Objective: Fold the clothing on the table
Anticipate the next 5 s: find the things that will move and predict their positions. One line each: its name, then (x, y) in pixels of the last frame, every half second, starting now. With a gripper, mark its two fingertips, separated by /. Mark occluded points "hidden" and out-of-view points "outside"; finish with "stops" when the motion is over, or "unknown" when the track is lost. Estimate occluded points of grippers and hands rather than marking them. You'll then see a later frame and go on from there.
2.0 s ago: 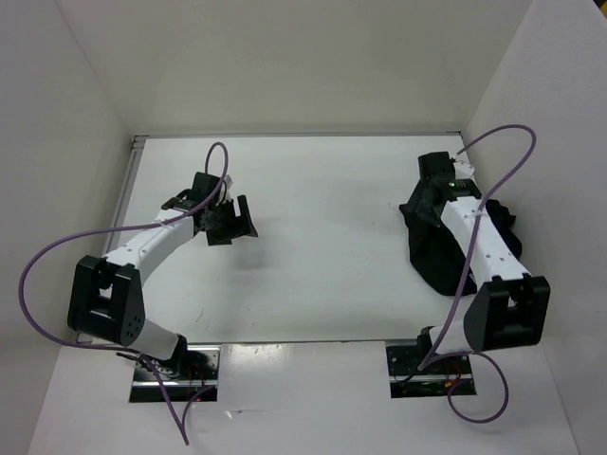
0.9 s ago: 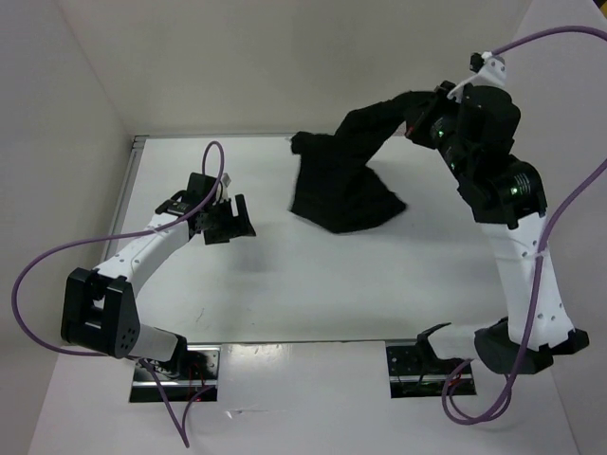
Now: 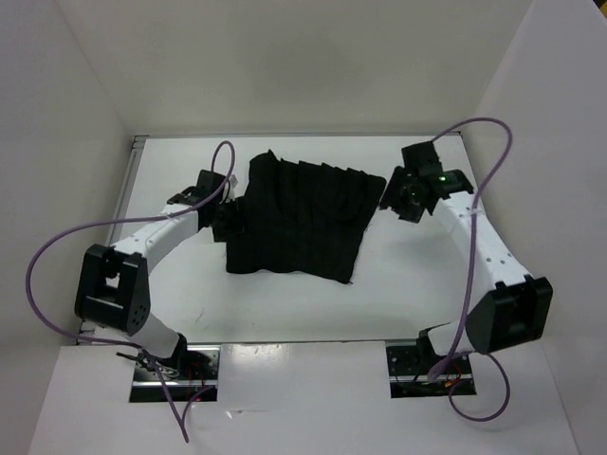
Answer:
black pleated skirt: (300, 218) (300, 218) (300, 218) (300, 218) (301, 218) (318, 167) (337, 171) (309, 217) (301, 231) (313, 225) (306, 239)
robot's left gripper: (237, 239)/(253, 235) (229, 250)/(240, 247) (222, 264)/(234, 261) (233, 269)/(233, 269) (235, 268)/(235, 268) (254, 183)/(254, 183) (244, 153)/(244, 153) (224, 139)/(224, 139) (256, 171)/(256, 171) (254, 184)/(254, 184) (239, 227)/(239, 227)
robot's right gripper: (382, 208)/(399, 216) (343, 250)/(356, 255) (341, 260)/(354, 265) (342, 259)/(355, 263) (347, 270)/(349, 271) (360, 175)/(360, 175) (391, 162)/(391, 162) (405, 174)/(405, 174) (368, 193)/(368, 193) (365, 205)/(365, 205) (361, 253)/(361, 253)

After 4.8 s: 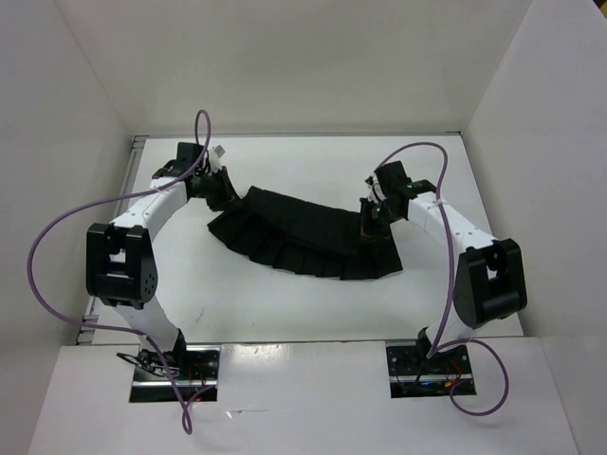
black pleated skirt: (308, 236) (303, 243) (300, 246) (300, 247) (300, 247) (299, 248) (297, 250) (300, 252) (314, 248) (315, 242) (306, 241)
robot's left gripper: (245, 206)/(245, 206) (227, 239)/(232, 238) (229, 203)/(229, 203) (236, 212)/(236, 212) (238, 221)/(238, 221) (244, 216)/(244, 216) (294, 216)/(294, 216) (298, 250)/(298, 250) (320, 261)/(320, 261) (298, 212)/(300, 212) (246, 253)/(246, 253)
robot's right gripper: (354, 244)/(354, 244) (369, 258)/(380, 260) (366, 226)/(383, 231) (363, 226)/(384, 230) (369, 233)/(386, 237) (370, 236)/(370, 236) (368, 239)/(368, 239) (370, 233)/(370, 233) (364, 201)/(364, 201) (354, 189)/(354, 189) (327, 185)/(327, 185)

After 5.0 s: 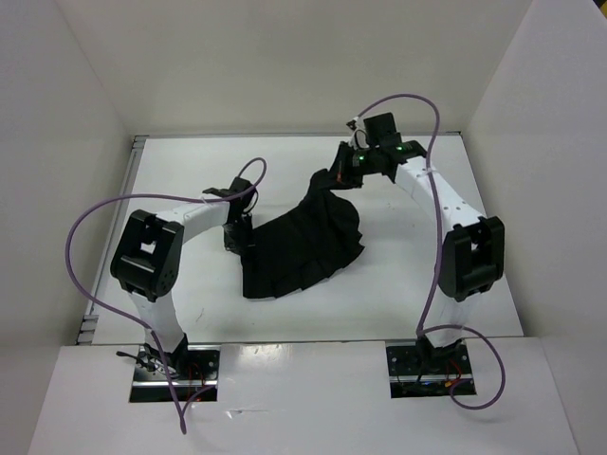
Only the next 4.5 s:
black pleated skirt: (304, 242) (293, 248) (289, 251) stops
robot's left gripper: (246, 256)/(246, 256) (253, 254)/(253, 254) (251, 254)/(251, 254) (223, 172)/(223, 172) (271, 216)/(271, 216) (253, 262)/(253, 262) (240, 272)/(240, 272) (239, 248)/(254, 246) (214, 223)/(236, 217) (207, 245)/(230, 236)
robot's right gripper: (320, 187)/(320, 187) (275, 214)/(275, 214) (249, 228)/(256, 230) (244, 201)/(256, 203) (318, 192)/(318, 192) (320, 197)/(320, 197) (317, 196)/(327, 199) (340, 198)/(354, 201) (396, 196)/(416, 204) (392, 210)/(412, 219)

